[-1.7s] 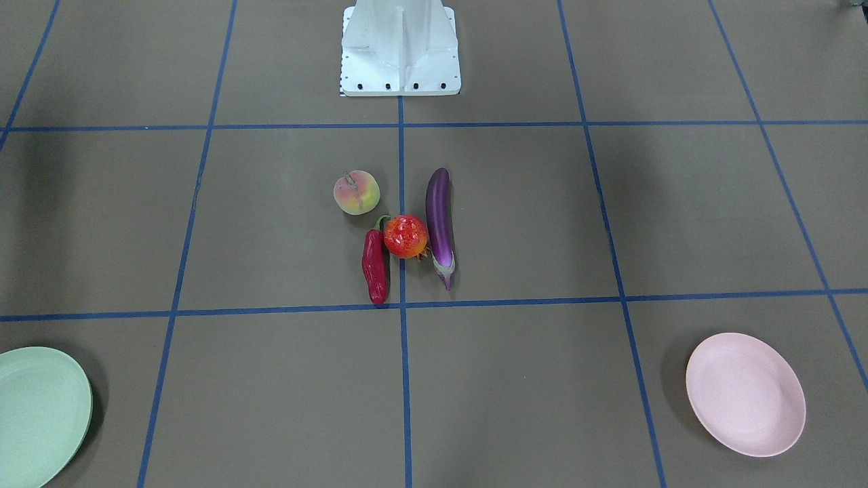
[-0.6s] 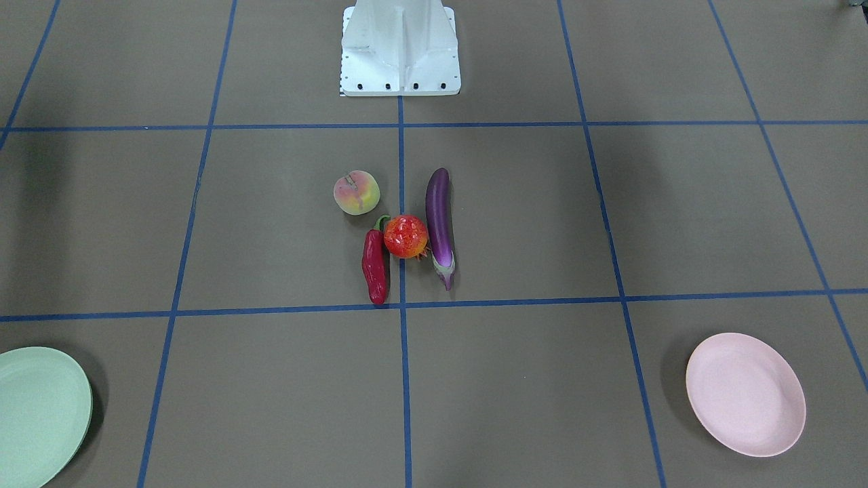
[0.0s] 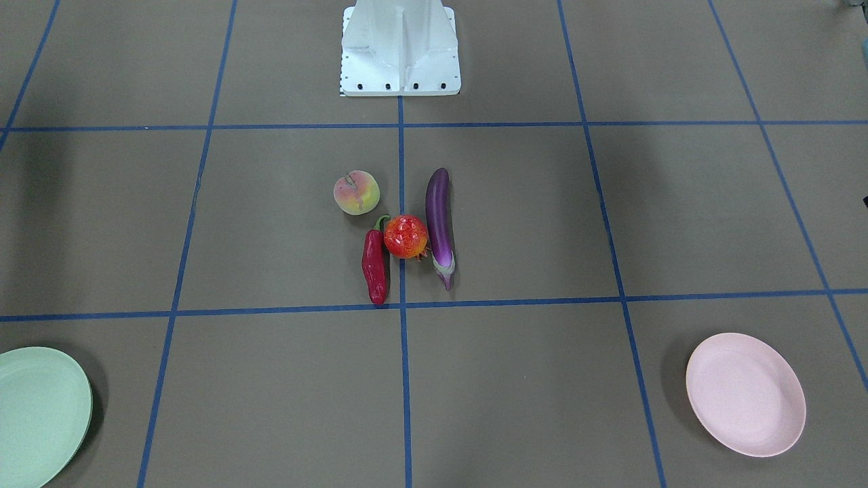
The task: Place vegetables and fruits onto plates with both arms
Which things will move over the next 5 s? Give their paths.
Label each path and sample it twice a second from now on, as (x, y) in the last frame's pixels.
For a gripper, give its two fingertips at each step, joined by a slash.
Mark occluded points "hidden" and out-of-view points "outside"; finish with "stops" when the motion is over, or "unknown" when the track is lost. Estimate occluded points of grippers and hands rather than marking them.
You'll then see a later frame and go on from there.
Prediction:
purple eggplant: (439, 226) (439, 226) (439, 226) (439, 226) (439, 226) (439, 226) (439, 226) (438, 226) (519, 266) (614, 313) (709, 359)
robot's left gripper: (846, 220)/(792, 213) (668, 223)/(617, 215) (547, 209)/(499, 202) (489, 213)/(441, 208) (480, 221)/(434, 216) (471, 219)/(426, 214) (460, 214)/(418, 209) (447, 213)/(424, 210) (466, 219)/(445, 218) (564, 256)/(542, 257) (695, 331)/(673, 335)
robot's right gripper: outside outside outside outside outside outside outside outside (9, 215)/outside (86, 218)/(33, 240) (197, 214)/(151, 226)

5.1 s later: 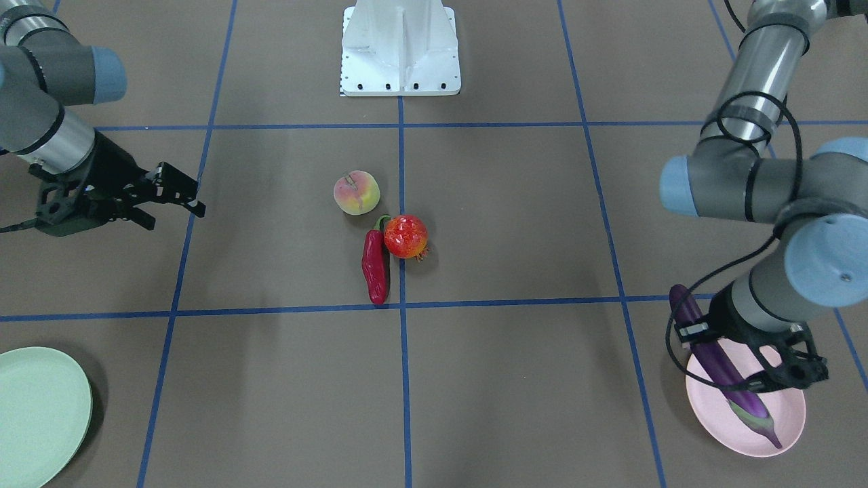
purple eggplant: (723, 366) (756, 388) (764, 402) (746, 408) stops
yellow-pink peach: (357, 192) (357, 192) (357, 192) (357, 192) (357, 192) (357, 192) (357, 192) (356, 193) (355, 194) (353, 195) (288, 234)
robot's left gripper: (711, 342)/(689, 346) (754, 374)/(734, 379) (774, 380)/(742, 389) (801, 383)/(752, 399) (798, 386)/(747, 401) (794, 385)/(744, 399) (793, 383)/(743, 398) (792, 383)/(742, 397) (791, 380)/(740, 394) (758, 374)/(710, 391) (647, 339)/(604, 360)
robot's right gripper: (213, 210)/(168, 222) (288, 186)/(244, 195) (339, 174)/(295, 179) (358, 170)/(314, 173) (363, 177)/(320, 179) (372, 177)/(328, 179) (374, 175)/(330, 177) (375, 184)/(331, 185) (376, 191)/(333, 191) (374, 193)/(334, 193) (331, 213)/(289, 212)

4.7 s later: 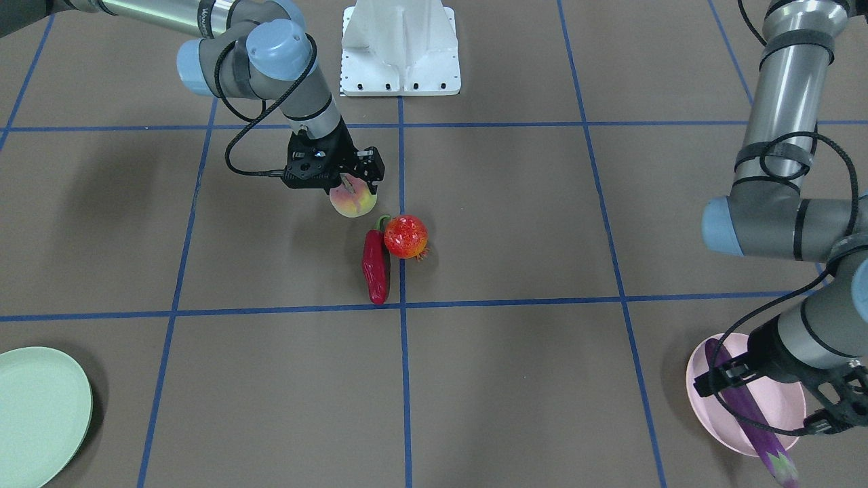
yellow-pink peach: (353, 195) (246, 259) (140, 323) (64, 367) (40, 377) (16, 387) (0, 392) stops
red chili pepper: (376, 263) (376, 263) (376, 263) (376, 263) (376, 263) (376, 263) (376, 263) (376, 263) (362, 268) (355, 281) (506, 332)
robot's left gripper: (723, 367)/(677, 385) (591, 312)/(550, 334) (494, 264)/(453, 286) (442, 250)/(395, 268) (424, 266)/(373, 277) (407, 277)/(358, 285) (402, 275)/(354, 283) (390, 270)/(352, 276) (372, 273)/(355, 275) (361, 288)/(341, 290) (474, 339)/(454, 342)
robot's right gripper: (366, 194)/(326, 195) (295, 238)/(251, 236) (176, 320)/(124, 315) (72, 379)/(17, 371) (25, 401)/outside (12, 400)/outside (12, 399)/outside (1, 404)/outside (3, 402)/outside (80, 364)/(19, 359) (224, 307)/(173, 299)

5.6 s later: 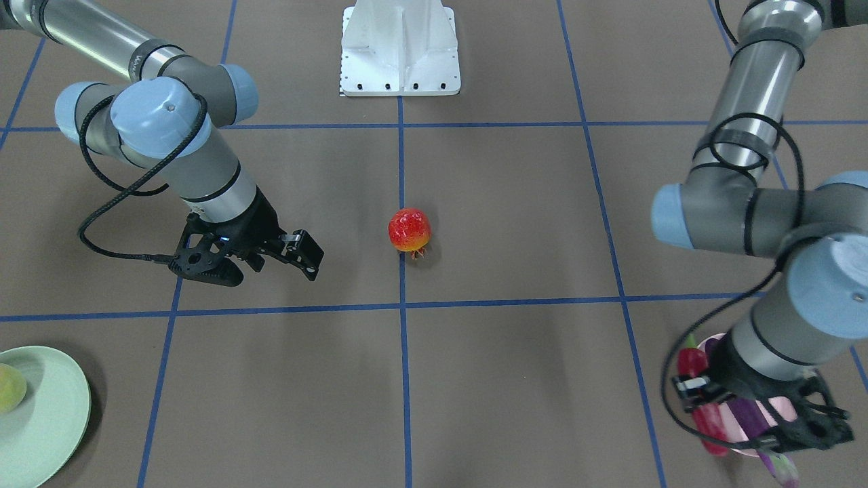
red chili pepper: (703, 397) (787, 388) (802, 383) (768, 382) stops
red pomegranate: (410, 230) (410, 230) (410, 230) (410, 230) (410, 230) (410, 230) (409, 231) (409, 231) (369, 251) (289, 289) (107, 368)
robot's left gripper: (736, 407)/(715, 411) (826, 397)/(807, 404) (821, 386)/(803, 393) (811, 384)/(780, 396) (818, 387)/(767, 405) (792, 382)/(740, 403) (782, 375)/(731, 399) (780, 375)/(729, 398) (779, 370)/(728, 394) (779, 363)/(727, 387) (778, 357)/(726, 381)
robot's right gripper: (317, 275)/(268, 267) (341, 261)/(293, 255) (369, 245)/(324, 240) (395, 236)/(350, 231) (414, 238)/(369, 232) (421, 231)/(377, 225) (431, 228)/(386, 221) (430, 231)/(387, 222) (422, 236)/(386, 229) (321, 285)/(281, 276) (143, 360)/(94, 352)

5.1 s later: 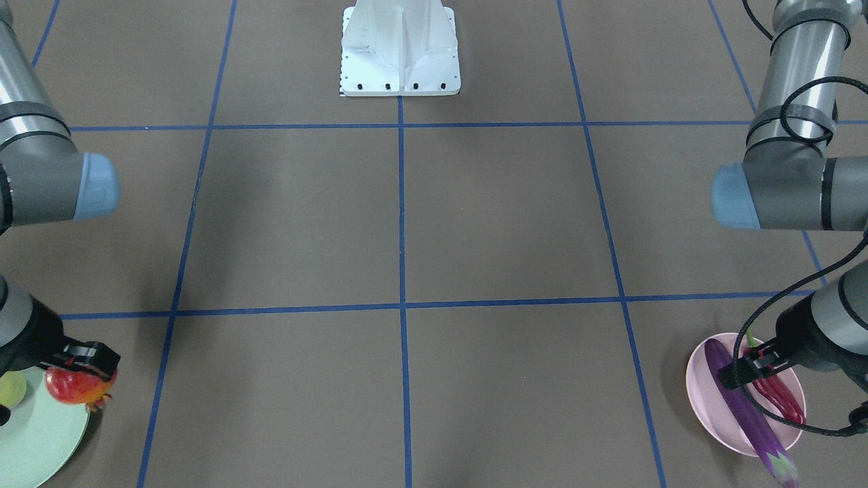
red pomegranate: (80, 380) (39, 402) (31, 413) (54, 412) stops
robot's left gripper: (777, 357)/(725, 381) (773, 359)/(720, 381) (772, 340)/(719, 359) (784, 257)/(730, 264) (802, 198)/(747, 197) (824, 178)/(766, 169) outside/(813, 163) outside/(866, 162) outside/(867, 158) outside outside/(858, 156)
robot's right gripper: (119, 370)/(69, 362) (46, 406)/outside (21, 411)/outside outside outside outside outside outside outside stops

